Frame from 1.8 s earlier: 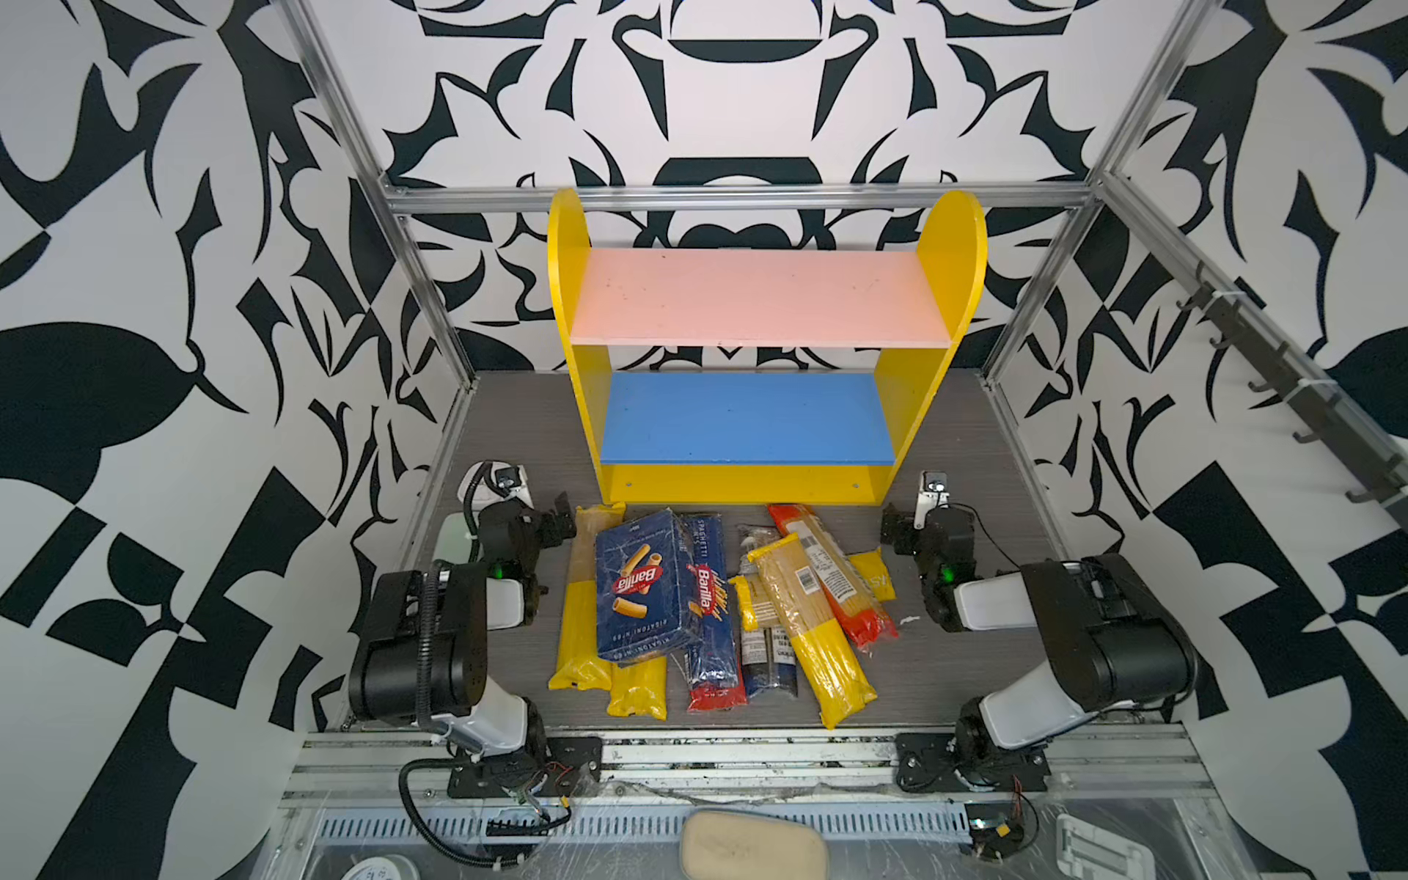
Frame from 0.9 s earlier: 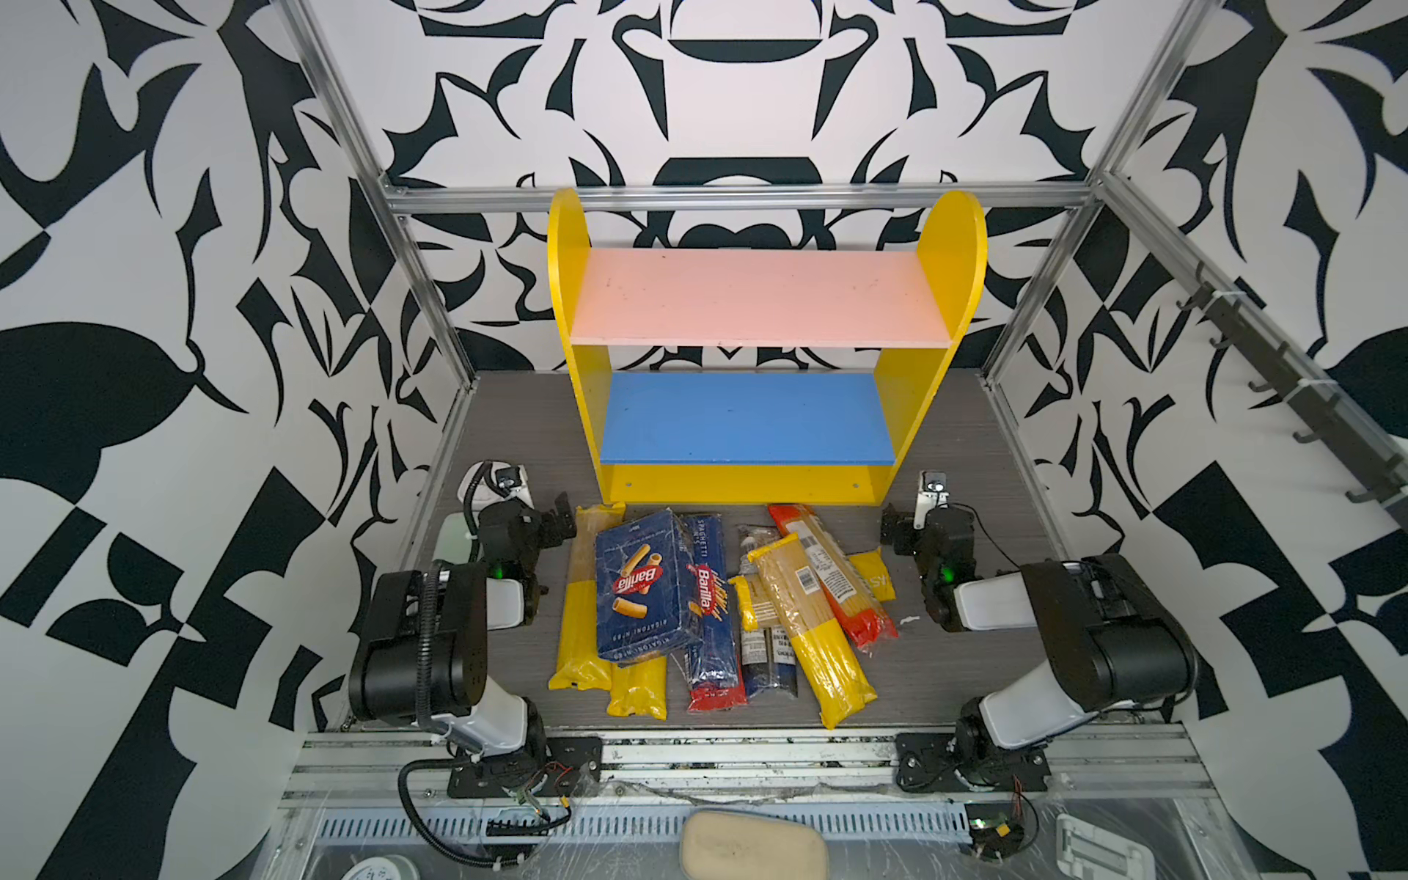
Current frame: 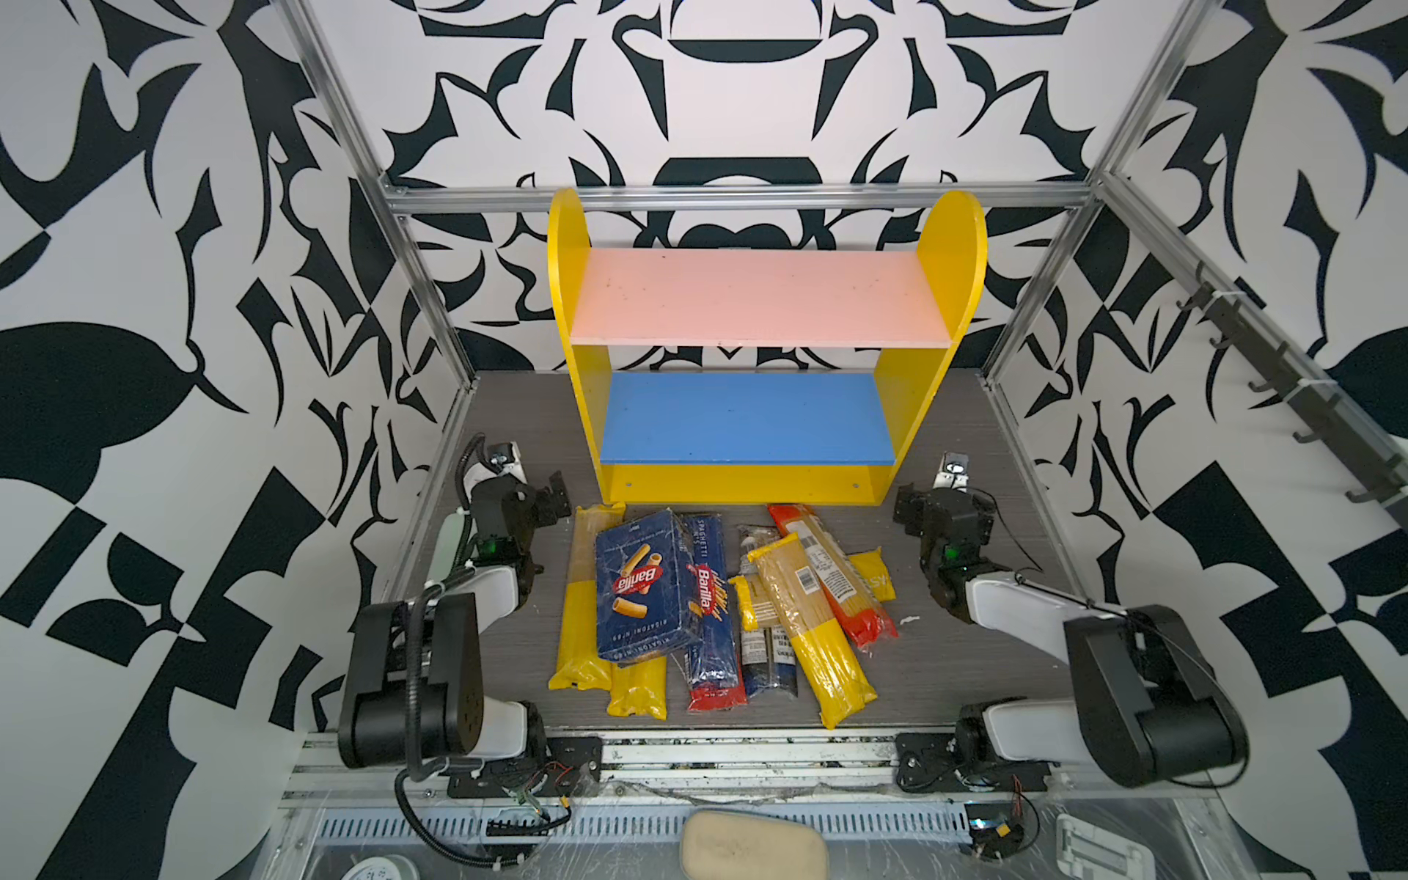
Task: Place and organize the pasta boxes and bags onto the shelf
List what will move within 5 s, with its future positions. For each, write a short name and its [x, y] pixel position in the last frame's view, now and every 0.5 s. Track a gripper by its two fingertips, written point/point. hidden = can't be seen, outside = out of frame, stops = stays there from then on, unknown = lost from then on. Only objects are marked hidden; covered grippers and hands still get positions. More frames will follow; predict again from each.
yellow spaghetti bag with barcode: [812, 629] [812, 629] [812, 629] [812, 629] [812, 629] [812, 629] [810, 628] [812, 624] [814, 598] [817, 520] [840, 413]
robot's left gripper: [505, 482]/[559, 473] [549, 461]/[609, 457] [562, 507]/[625, 499] [568, 520]/[632, 514] [603, 510]/[667, 518] [627, 503]/[690, 516] [642, 489]/[704, 504] [636, 492]/[699, 509] [620, 499]/[684, 517] stops
robot's right gripper: [913, 487]/[973, 498] [939, 485]/[1001, 506] [869, 558]/[928, 559] [810, 635]/[866, 615] [803, 679]/[865, 657] [810, 688]/[872, 672] [808, 682]/[867, 669] [813, 679]/[838, 672] [809, 656]/[834, 649] [812, 583]/[839, 573] [822, 456]/[854, 446]

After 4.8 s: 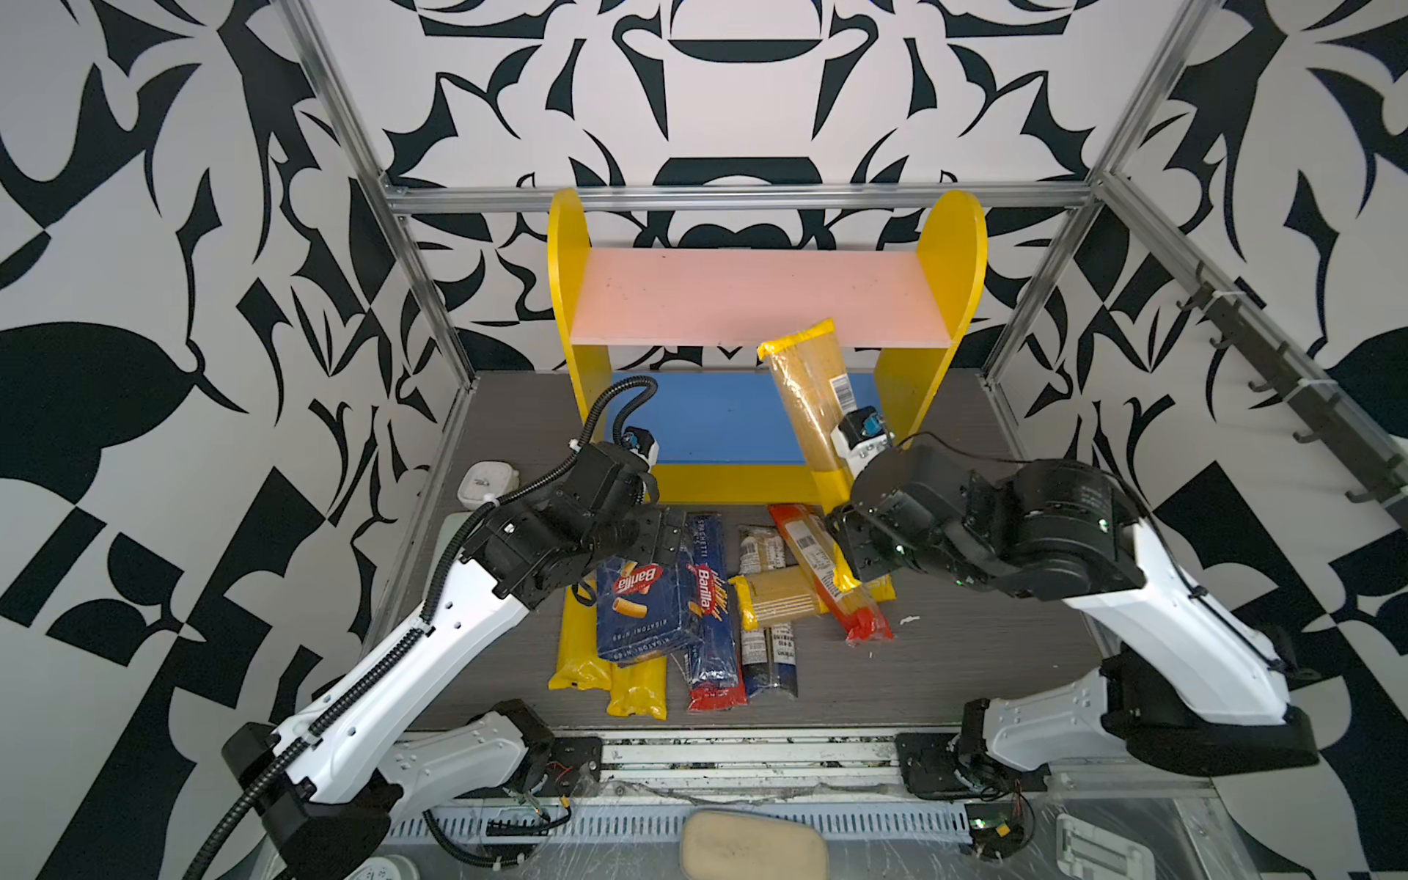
yellow spaghetti bag with barcode: [832, 455] [852, 350] [872, 245] [887, 231] [891, 250] [887, 271] stops
robot's left gripper: [620, 505]/[684, 524] [640, 496]/[702, 516] [648, 485]/[710, 504] [651, 484]/[713, 502] [649, 480]/[711, 498] [638, 480]/[702, 497] [619, 480]/[686, 497] [624, 521]/[686, 534] [682, 545]/[739, 564] [698, 546]/[754, 566] [694, 546]/[751, 565]
robot's right gripper: [827, 522]/[857, 510] [815, 369]/[847, 361] [845, 317]/[877, 307] [874, 298]/[905, 292] [873, 291]/[916, 287] [861, 279]/[930, 276] [833, 330]/[916, 312] [818, 553]/[887, 528] [841, 591]/[903, 589] [818, 602]/[873, 602] [829, 602]/[848, 602]

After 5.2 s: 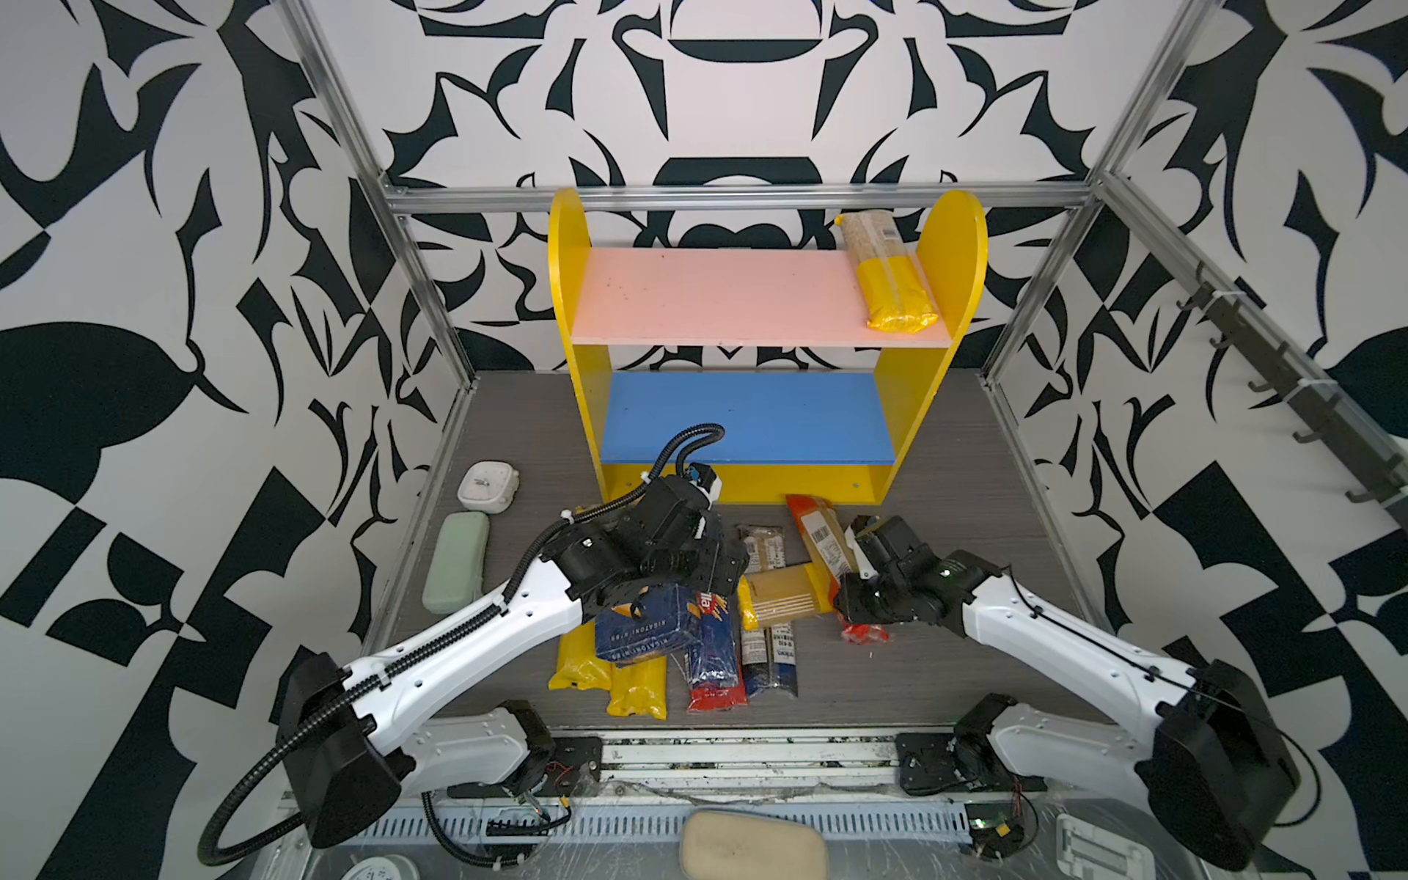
red spaghetti bag: [838, 570] [853, 556] [868, 531] [855, 451] [808, 331] [782, 252] [799, 238] [831, 248] [829, 277] stops
robot's left gripper: [690, 542]/[747, 561] [667, 541]/[726, 559] [653, 535]/[715, 553] [656, 524]/[719, 541] [662, 507]/[726, 525] [659, 501]/[723, 520] [663, 496]/[728, 515] [666, 497]/[729, 517] [664, 496]/[728, 516] [622, 513]/[689, 531] [618, 532]/[683, 548]
robot's right gripper: [836, 605]/[848, 605] [853, 620]/[865, 620] [875, 581]/[887, 579] [879, 518]/[892, 514] [820, 380]/[835, 376] [784, 303]/[801, 297] [795, 288]/[812, 282] [810, 261]/[865, 255] [803, 266]/[869, 258] [774, 467]/[837, 441] [786, 593]/[843, 591]

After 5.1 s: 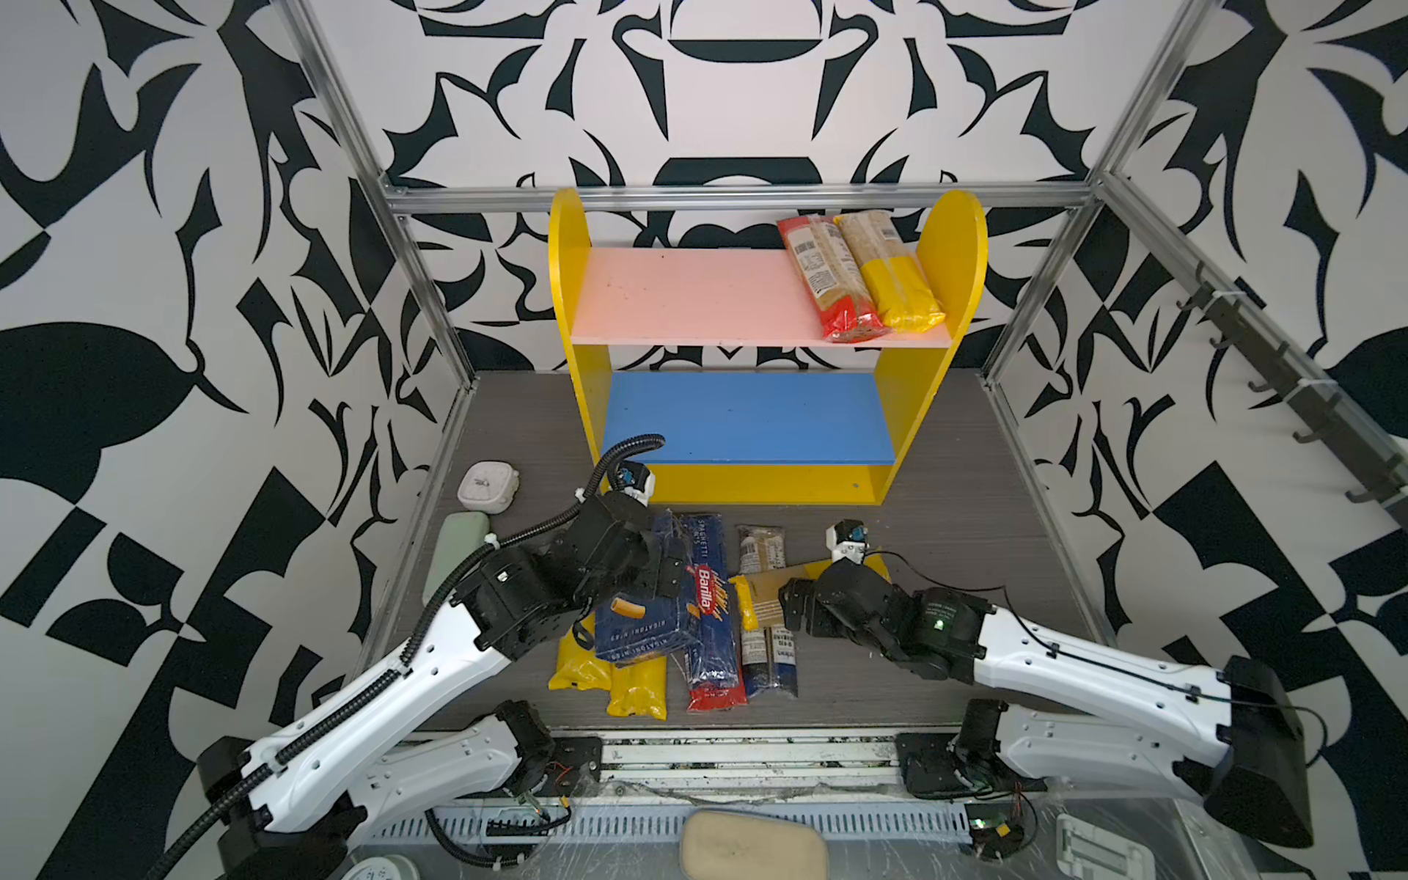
yellow Pastatime spaghetti bag: [814, 590] [814, 590] [811, 584] [810, 579] [810, 573] [847, 596] [845, 596] [843, 596] [834, 587] [829, 603] [822, 599]
robot's right gripper: [781, 593]/[839, 597] [772, 582]/[823, 608] [760, 577]/[806, 613] [753, 570]/[799, 607] [783, 581]/[790, 587] [829, 604]/[871, 624] [812, 623]/[872, 643] [805, 630]/[862, 652] [815, 632]/[834, 640] [805, 643]/[824, 651] [813, 653]/[833, 660]

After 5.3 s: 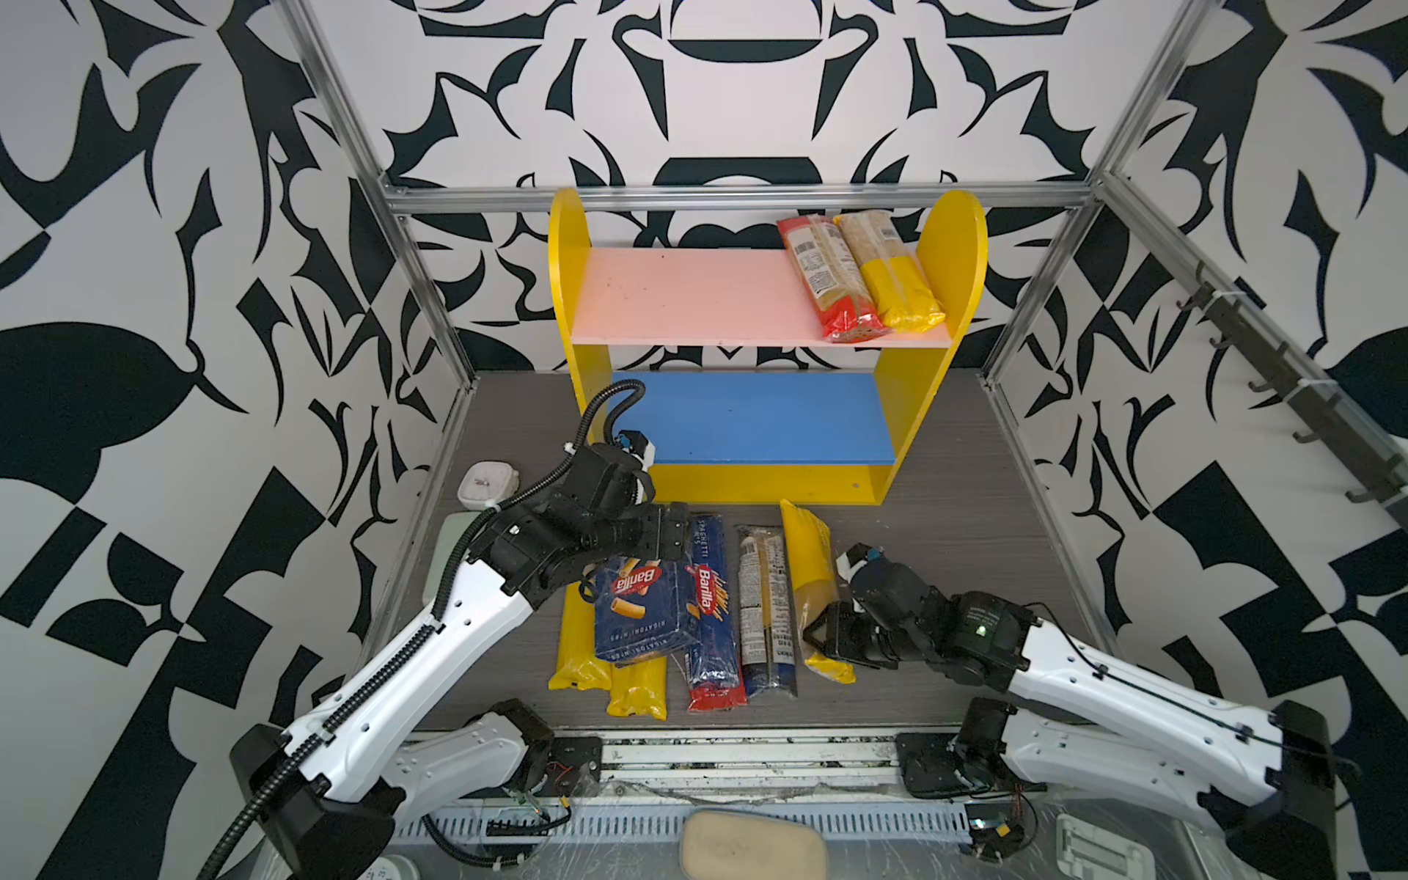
yellow Pastatime spaghetti bag: [816, 590] [808, 573] [814, 538] [775, 425] [724, 293] [744, 249] [768, 233] [770, 279] stops
robot's left gripper: [630, 513]/[691, 522] [628, 509]/[690, 515] [624, 506]/[686, 511] [627, 496]/[690, 501] [627, 495]/[691, 502] [629, 491]/[692, 499] [622, 491]/[685, 502] [615, 492]/[680, 502] [598, 522]/[662, 529] [592, 545]/[655, 545] [604, 557]/[665, 558]
robot's right gripper: [805, 636]/[824, 641] [801, 623]/[819, 626] [811, 597]/[828, 597] [798, 531]/[815, 527] [731, 377]/[756, 367] [740, 311]/[765, 303] [761, 294]/[795, 287] [759, 256]/[832, 248] [694, 426]/[763, 392] [753, 560]/[814, 535] [763, 629]/[824, 612]

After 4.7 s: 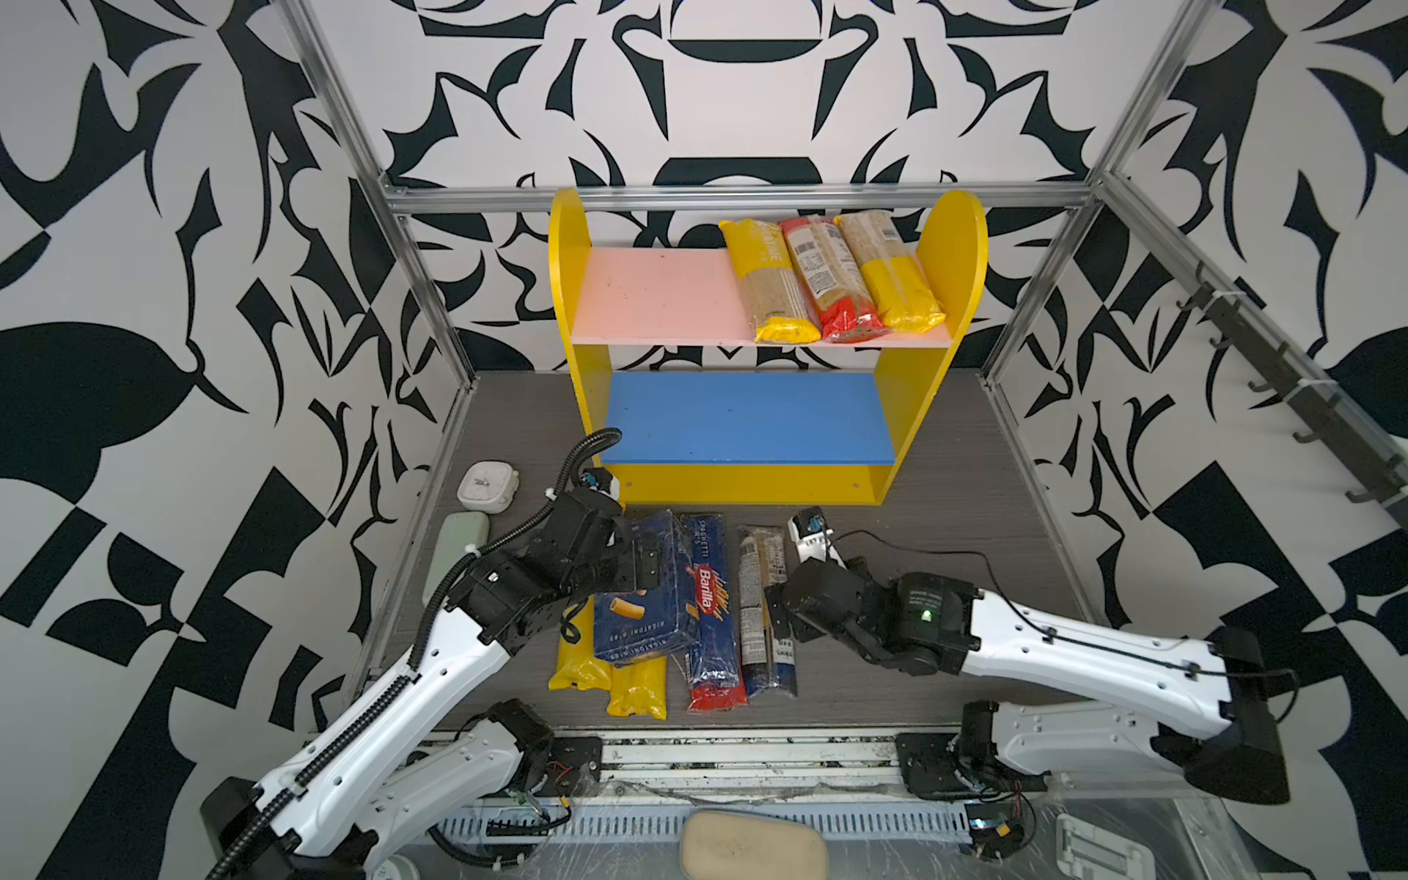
clear and blue spaghetti bag: [766, 612] [766, 612] [766, 612] [766, 612] [758, 606] [762, 600] [799, 598] [789, 600] [775, 586] [740, 528] [719, 483]
robot's left gripper: [599, 548]/[662, 549] [604, 556]/[665, 557] [598, 556]/[659, 558] [595, 557]/[657, 559] [593, 556]/[655, 558] [596, 550]/[659, 551] [600, 542]/[663, 543] [601, 527]/[665, 528] [593, 516]/[659, 515] [576, 509]/[644, 508] [566, 500]/[637, 499]
robot's right gripper: [767, 593]/[828, 573] [753, 646]/[813, 631] [752, 663]/[811, 650] [744, 666]/[802, 654] [754, 657]/[779, 653] [760, 646]/[776, 645] [800, 645]/[815, 647] [807, 653]/[822, 654] [784, 629]/[797, 631] [758, 576]/[768, 577] [748, 545]/[758, 544]

